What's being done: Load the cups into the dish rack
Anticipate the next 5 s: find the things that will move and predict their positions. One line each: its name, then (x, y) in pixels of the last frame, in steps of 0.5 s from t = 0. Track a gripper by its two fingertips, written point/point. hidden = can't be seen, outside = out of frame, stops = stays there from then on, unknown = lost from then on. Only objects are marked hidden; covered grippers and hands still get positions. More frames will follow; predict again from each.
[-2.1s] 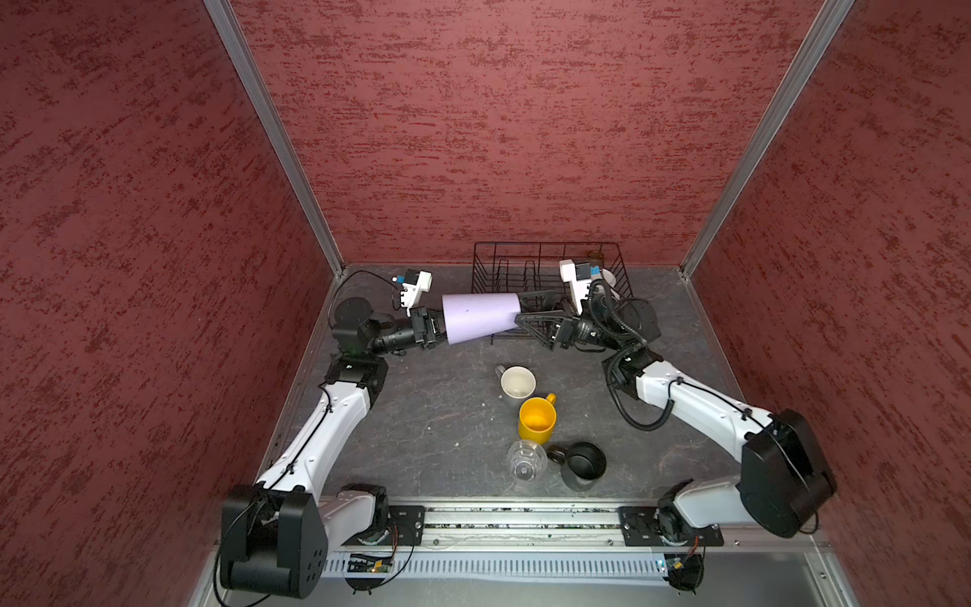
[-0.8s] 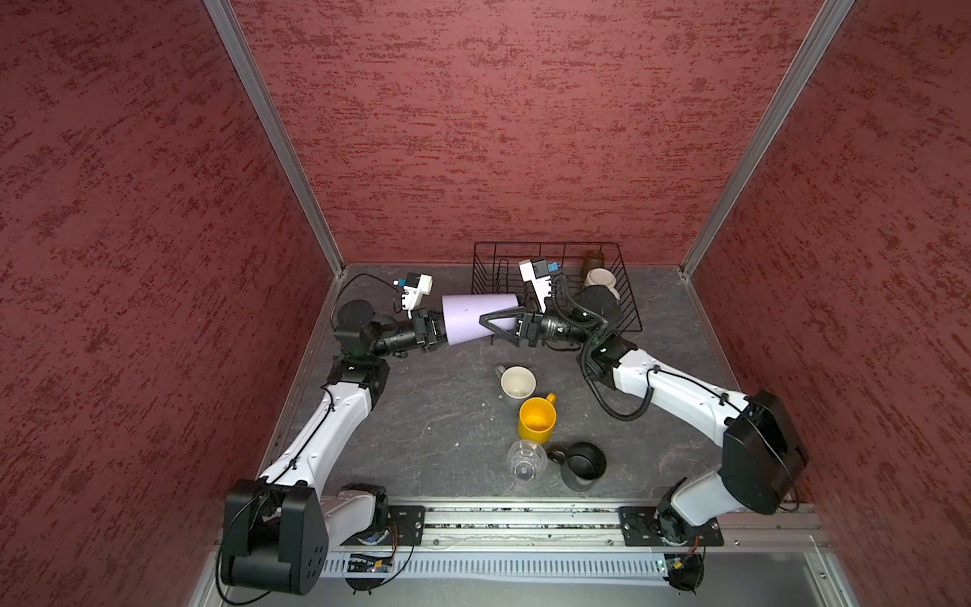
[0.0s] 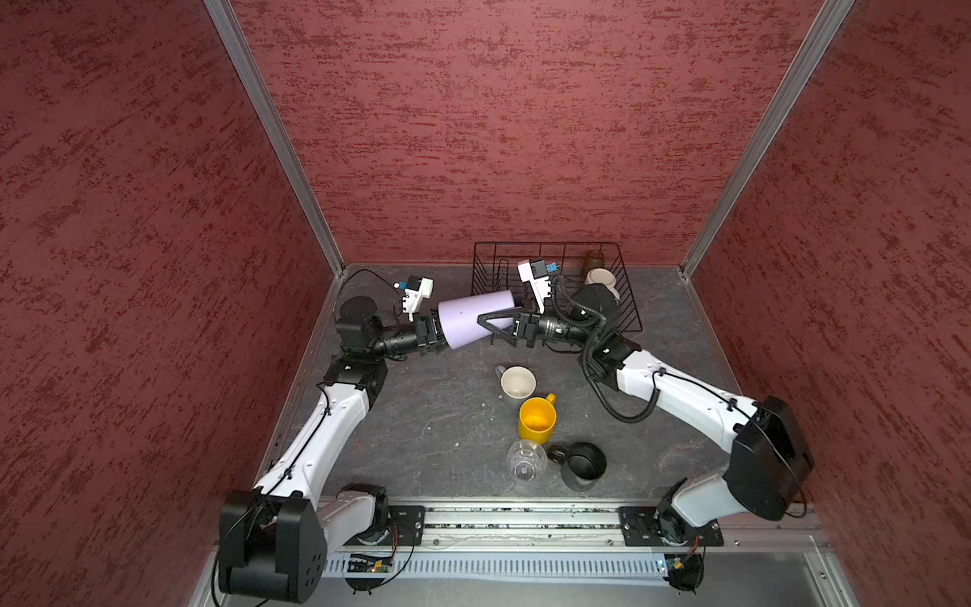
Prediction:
lavender cup: (476, 319) (511, 279) (549, 251) (551, 253) (554, 257) (568, 261) stops
robot's left gripper: (468, 330)/(471, 321) (443, 323)/(450, 311) (411, 314)/(433, 305) (396, 320)/(425, 311) stops
robot's right gripper: (479, 317)/(483, 305) (502, 284)/(516, 272) (552, 237)/(578, 236) (546, 245)/(572, 243) (551, 250)/(575, 248) (564, 254)/(588, 253) (560, 266)/(582, 264) (561, 264)/(583, 263) (556, 265)/(585, 263) (557, 245)/(587, 244) (561, 252)/(589, 250)

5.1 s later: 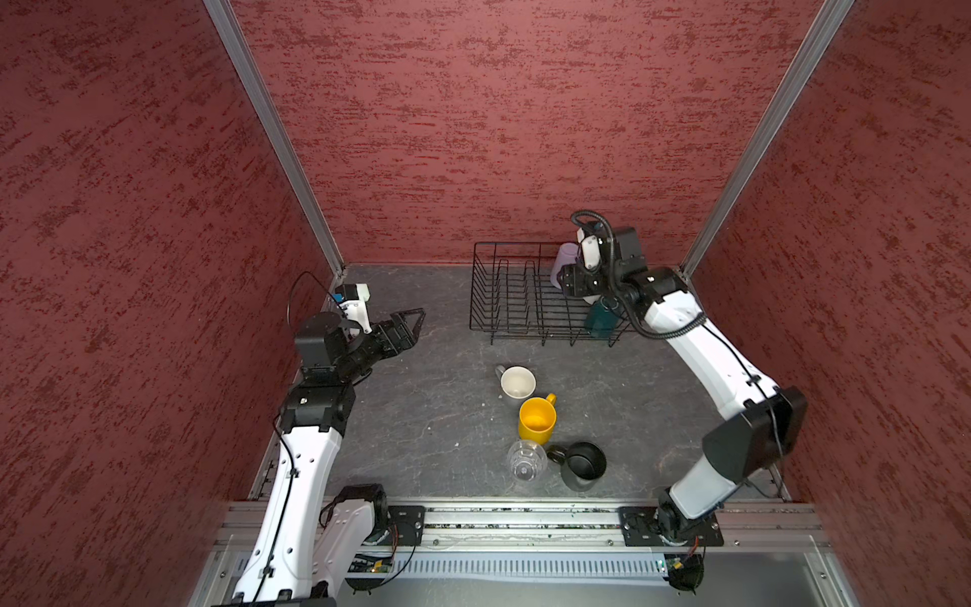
black mug: (581, 464) (581, 464) (581, 464) (581, 464) (580, 459) (591, 446) (593, 393) (554, 336) (532, 314) (522, 317) (509, 325)
robot's left gripper: (394, 322)/(423, 312) (399, 320)/(426, 310) (400, 323)/(426, 312) (400, 323)/(426, 312) (400, 324)/(427, 314) (400, 324)/(426, 313) (401, 323)/(428, 312) (445, 312)/(460, 315) (468, 308)/(480, 340) (485, 306)/(489, 344) (490, 304)/(493, 344)
robot's right gripper: (560, 276)/(589, 273) (572, 364)/(597, 362) (589, 432)/(608, 432) (593, 459)/(608, 459) (594, 460)/(599, 460) (614, 458)/(617, 458) (606, 396)/(610, 397) (566, 332)/(568, 333) (545, 313)/(547, 314) (532, 318)/(533, 318) (518, 327)/(518, 327)

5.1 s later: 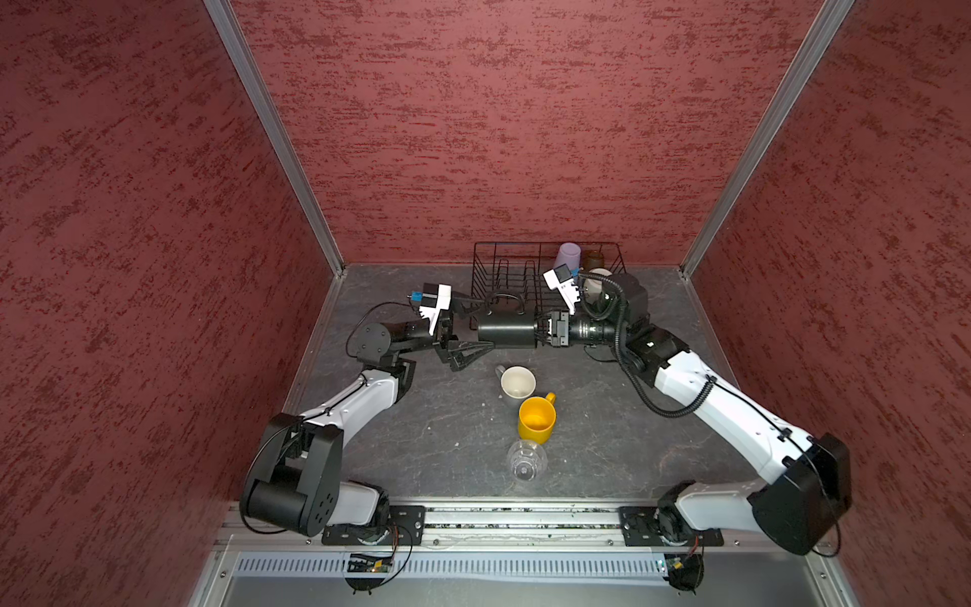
black mug: (507, 326) (495, 330) (493, 326) (495, 320) (495, 317) (492, 302) (485, 273) (482, 266) (489, 273) (495, 281) (499, 287)
robot's left gripper: (492, 305)/(493, 345) (501, 311)/(498, 350) (504, 313)/(500, 346) (503, 309)/(502, 338) (500, 306)/(502, 333) (495, 295)/(500, 317) (481, 272)/(497, 279) (473, 270)/(496, 267) (478, 278)/(503, 274) (486, 286)/(513, 285) (487, 289)/(514, 290)
robot's right gripper: (515, 328)/(516, 328) (502, 332)/(503, 332) (500, 329)/(500, 329) (498, 324)/(501, 325) (501, 316)/(507, 317) (541, 300)/(561, 306) (558, 305)/(584, 314) (562, 313)/(589, 320) (564, 326)/(592, 333) (570, 335)/(598, 342) (571, 342)/(598, 350)

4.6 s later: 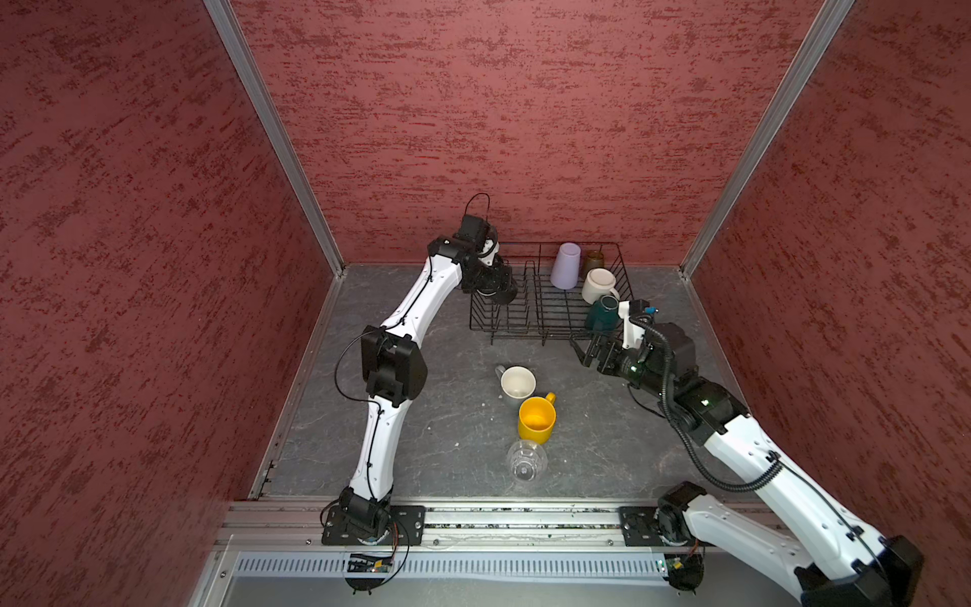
black mug: (496, 282) (499, 288) (496, 296) (498, 298) stops
robot's left gripper: (486, 287)/(512, 287) (487, 292)/(514, 293) (486, 299)/(513, 301) (487, 298)/(514, 301) (491, 302)/(516, 305) (490, 302)/(517, 305) (492, 299)/(522, 302) (490, 278)/(523, 281) (462, 265)/(498, 268) (405, 286)/(441, 284) (400, 285)/(436, 283)
robot's right gripper: (570, 337)/(598, 344) (571, 343)/(598, 352) (571, 344)/(597, 354) (570, 343)/(596, 354) (568, 343)/(593, 353) (567, 344)/(592, 355) (567, 343)/(592, 354) (567, 344)/(591, 355) (567, 351)/(591, 358) (552, 391)/(576, 392) (546, 404)/(565, 405)

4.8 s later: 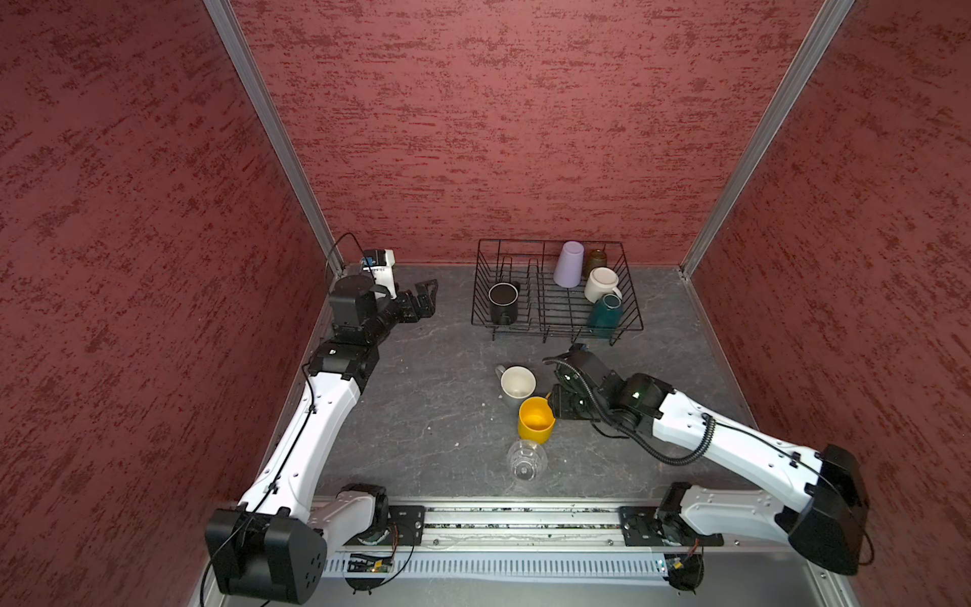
yellow mug: (537, 419) (537, 419) (536, 418) (541, 416) (558, 407) (572, 363) (555, 323) (542, 322) (529, 321) (520, 320) (513, 320)
robot's left gripper: (399, 285)/(436, 283) (400, 285)/(436, 283) (401, 284)/(437, 282) (401, 284)/(437, 282) (398, 284)/(434, 281) (423, 286)/(451, 284) (461, 295)/(467, 286) (488, 312)/(489, 301) (503, 324)/(502, 313) (509, 329)/(508, 317) (515, 333)/(513, 320)
robot's right gripper: (548, 403)/(569, 404) (543, 408)/(560, 408) (542, 413)/(553, 413) (550, 415)/(553, 415) (574, 408)/(577, 408) (582, 367)/(585, 368) (562, 323)/(564, 324) (542, 320)/(544, 319) (531, 317)/(533, 316) (522, 318)/(523, 317) (515, 316)/(516, 315)

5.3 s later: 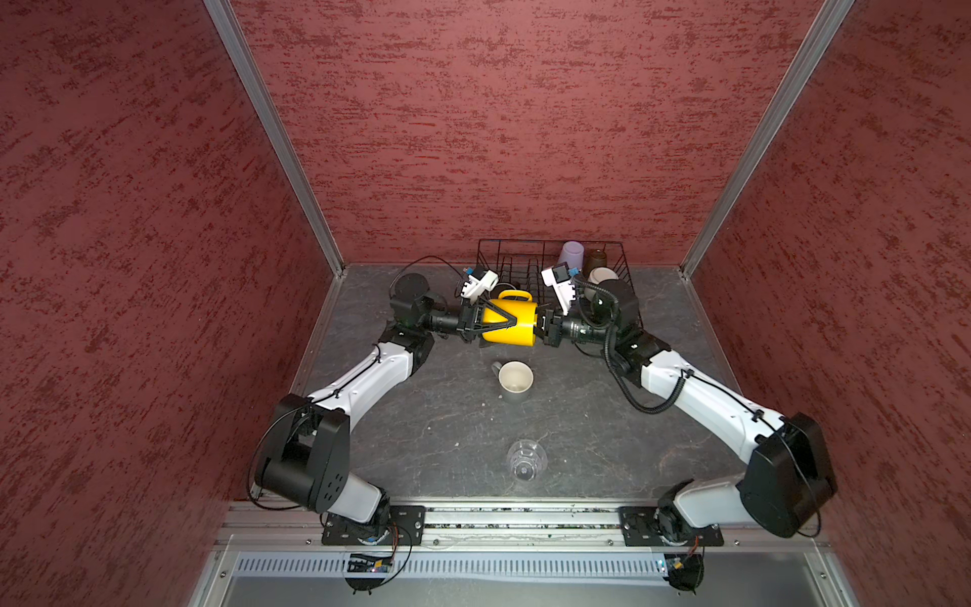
yellow mug: (510, 320) (508, 320) (505, 314) (502, 293) (508, 296) (514, 299) (519, 303) (522, 305) (527, 300) (529, 304) (529, 310)
robot's left gripper: (517, 335)/(515, 323) (518, 336)/(516, 325) (516, 334)/(515, 322) (508, 309)/(512, 298) (499, 307)/(521, 302) (501, 298)/(529, 303) (504, 303)/(533, 311) (506, 309)/(536, 315) (513, 302)/(543, 305) (515, 308)/(544, 311) (515, 314)/(544, 318)
robot's right gripper: (513, 316)/(514, 315) (511, 315)/(512, 314) (511, 314)/(515, 311) (541, 302)/(567, 298) (577, 316)/(609, 321) (584, 320)/(617, 325) (586, 327)/(620, 332) (589, 332)/(622, 337) stops

